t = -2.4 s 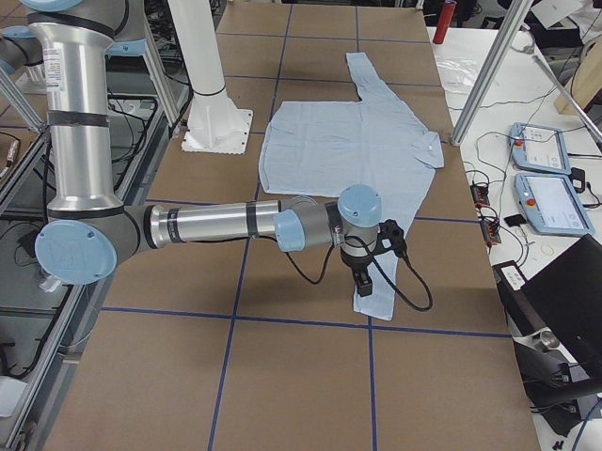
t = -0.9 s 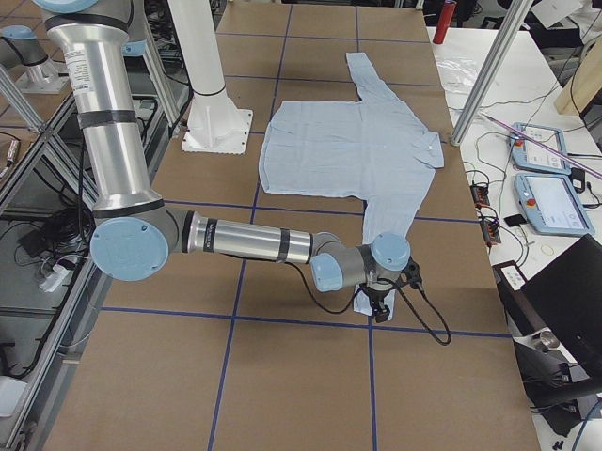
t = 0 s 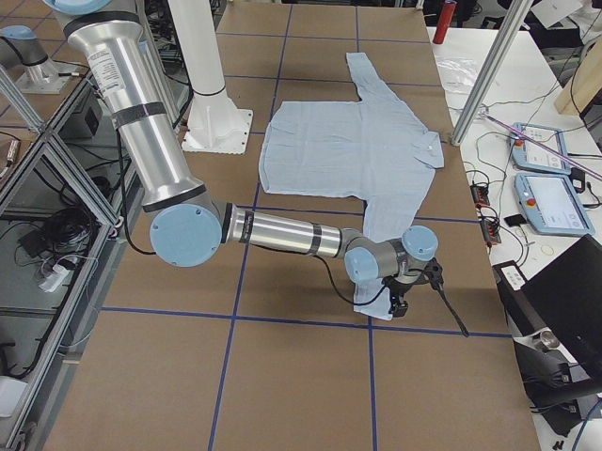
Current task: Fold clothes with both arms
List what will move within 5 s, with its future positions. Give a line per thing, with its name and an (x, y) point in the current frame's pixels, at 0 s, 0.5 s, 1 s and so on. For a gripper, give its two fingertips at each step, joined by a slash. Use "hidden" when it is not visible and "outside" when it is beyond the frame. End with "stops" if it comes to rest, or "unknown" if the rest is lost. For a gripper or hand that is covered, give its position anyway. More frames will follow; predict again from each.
light blue shirt: (357, 166) (357, 166) (357, 166) (357, 165) (357, 165) (357, 164) (356, 161) (356, 155) (354, 152) (353, 149) (352, 147)
robot's left gripper: outside outside outside outside outside outside outside outside outside outside (357, 4)/(351, 10)
robot's right gripper: (384, 284)/(391, 311) (381, 292)/(386, 318) (377, 297)/(380, 320) (375, 302)/(377, 317) (379, 300)/(381, 310) (383, 301)/(383, 301) (390, 260)/(390, 260) (383, 193)/(383, 194) (386, 143)/(386, 144) (382, 123)/(382, 124) (379, 116)/(376, 121)

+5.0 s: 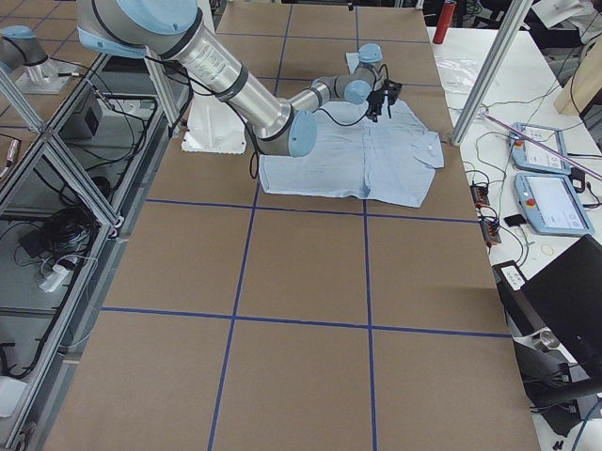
robot's left gripper: (357, 3)/(351, 9) (357, 33)/(354, 40) (362, 46)/(360, 53) (362, 52)/(360, 59) (362, 56)/(361, 58) (365, 56)/(365, 57) (370, 67)/(370, 67) (370, 104)/(370, 104) (364, 125)/(368, 127) (351, 116)/(361, 118) (337, 94)/(343, 94)
robot's right gripper: (379, 116)/(376, 121) (378, 94)/(370, 110) (377, 92)/(368, 109) (376, 94)/(368, 111) (376, 95)/(368, 112) (376, 101)/(368, 118) (380, 133)/(372, 152) (381, 166)/(374, 187) (379, 178)/(372, 199) (367, 169)/(358, 190) (321, 167)/(309, 187)

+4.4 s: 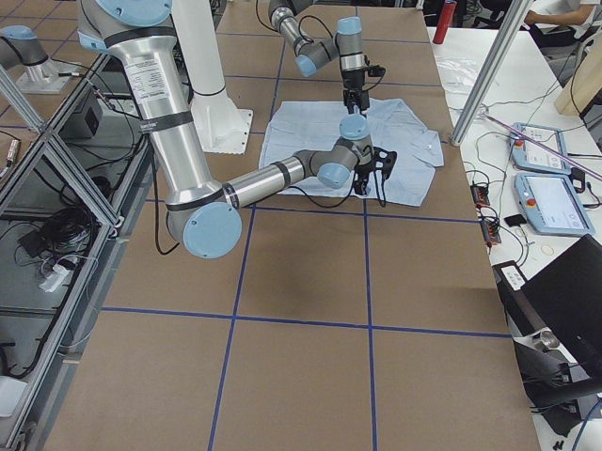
robot's left gripper: (353, 118)/(364, 121) (337, 97)/(345, 97) (340, 82)/(345, 81) (340, 76)/(345, 75) (340, 75)/(344, 74) (340, 75)/(344, 74) (339, 75)/(344, 74) (330, 76)/(334, 76) (298, 82)/(301, 86) (286, 93)/(289, 100) (284, 99)/(286, 104)
robot's right gripper: (373, 172)/(364, 193) (328, 165)/(317, 186) (288, 176)/(274, 194) (279, 176)/(265, 192) (281, 176)/(268, 189) (279, 183)/(268, 195) (275, 189)/(272, 192) (274, 185)/(274, 185) stops

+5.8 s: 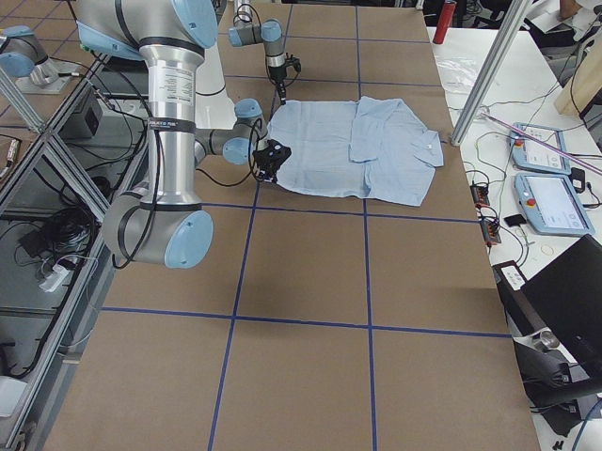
light blue shirt: (352, 150) (350, 148) (349, 146) (347, 143) (358, 145) (368, 148) stops
robot's left gripper: (284, 104)/(284, 104) (285, 97)/(285, 97) (275, 81)/(275, 81) (287, 61)/(287, 61) (329, 58)/(329, 58) (359, 71)/(359, 71) (376, 89)/(376, 89) (380, 94)/(380, 95) (382, 96)/(383, 97) stops
robot's right gripper: (275, 182)/(275, 182) (275, 180)/(275, 180) (260, 163)/(260, 163) (273, 143)/(273, 143) (324, 147)/(324, 147) (364, 161)/(364, 161) (390, 174)/(390, 174) (402, 183)/(402, 183) (405, 187)/(403, 190) (391, 178)/(378, 194) (367, 177)/(353, 194)

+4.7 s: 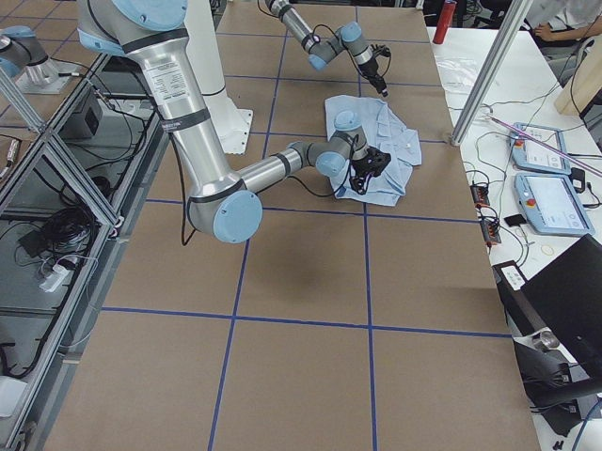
light blue shirt: (371, 150) (370, 150) (370, 150) (366, 151) (344, 155) (312, 160) (301, 161) stops
robot's left gripper: (382, 92)/(386, 96) (381, 92)/(386, 95) (381, 92)/(386, 95) (381, 92)/(386, 95) (380, 91)/(385, 94) (371, 89)/(375, 90) (349, 94)/(354, 94) (327, 100)/(334, 101) (322, 103)/(329, 106) (318, 108)/(325, 111) (319, 111)/(325, 114)
robot's right gripper: (378, 176)/(364, 193) (363, 177)/(350, 194) (354, 184)/(350, 189) (326, 182)/(326, 182) (292, 174)/(292, 174) (235, 157)/(235, 157) (235, 138)/(225, 147) (294, 146)/(277, 163) (310, 155)/(294, 173) (311, 157)/(295, 175) (312, 160)/(295, 177)

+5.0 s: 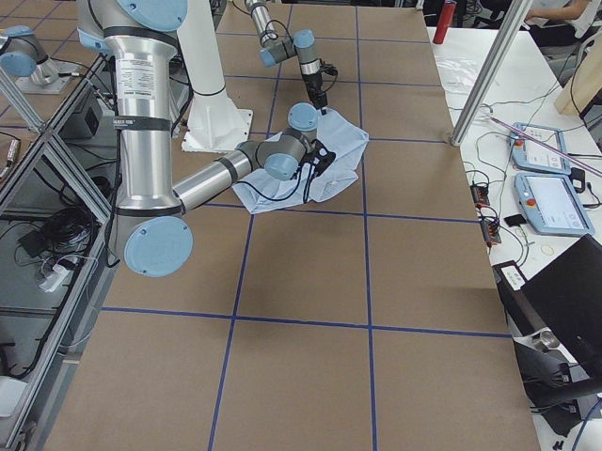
light blue shirt: (298, 161) (312, 152) (326, 143) (336, 139) (344, 137) stops
robot's left gripper: (319, 111)/(325, 114) (326, 111)/(328, 112) (365, 100)/(365, 100) (400, 101)/(400, 101) (386, 89)/(390, 91) (372, 78)/(377, 81) stops
robot's right gripper: (312, 160)/(295, 177) (313, 160)/(297, 177) (313, 160)/(297, 177) (316, 152)/(300, 170) (318, 133)/(306, 151) (304, 128)/(298, 144) (294, 133)/(296, 146) (293, 140)/(297, 152) (295, 150)/(300, 161) (287, 171)/(293, 184) (292, 163)/(296, 176)

